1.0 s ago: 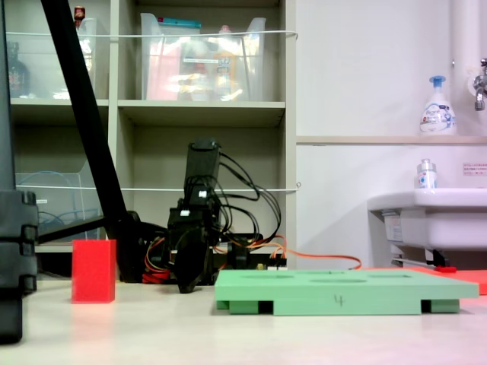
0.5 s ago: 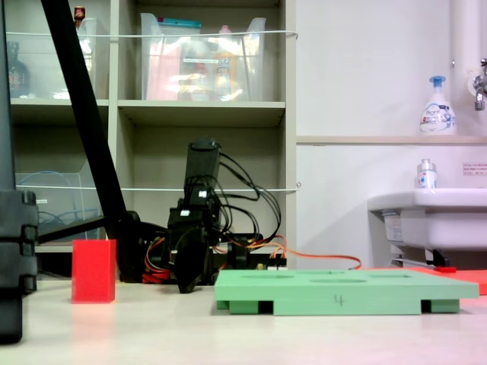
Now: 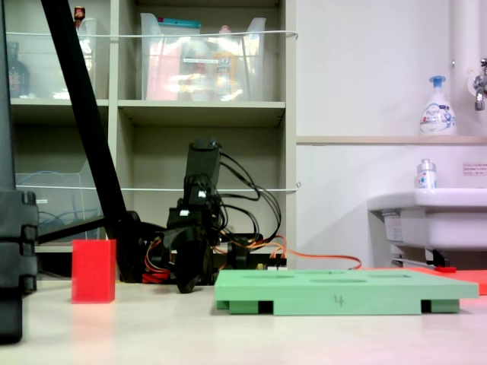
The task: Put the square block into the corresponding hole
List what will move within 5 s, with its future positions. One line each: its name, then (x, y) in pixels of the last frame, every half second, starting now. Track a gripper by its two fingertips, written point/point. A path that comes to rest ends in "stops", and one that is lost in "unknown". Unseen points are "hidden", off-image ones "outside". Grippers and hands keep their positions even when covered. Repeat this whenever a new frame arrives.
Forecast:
red square block: (94, 271) (94, 271) (94, 271) (94, 271) (98, 271) (102, 269) (103, 268) (145, 211) (282, 203) (355, 222) (365, 241)
gripper: (194, 324)/(195, 299) (165, 271)/(172, 255) (148, 212)/(156, 202) (140, 232)/(147, 236) (140, 247)/(145, 261) (139, 263)/(140, 272) (139, 261)/(140, 270) (160, 219)/(176, 216) (249, 212)/(289, 209) (317, 233)/(354, 232) (323, 249)/(360, 247)

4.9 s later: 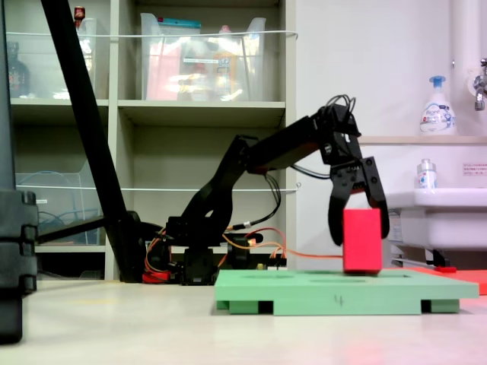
red square block: (362, 241) (377, 240) (383, 246) (387, 252) (390, 266) (391, 271) stops
gripper: (320, 246)/(357, 245) (335, 250)/(371, 248) (344, 256)/(380, 252) (344, 263)/(380, 260) (347, 281)/(384, 278) (317, 272)/(394, 262) (314, 221)/(390, 202) (226, 151)/(274, 108) (188, 201)/(196, 176) (196, 317)/(196, 289) (197, 323)/(196, 297)

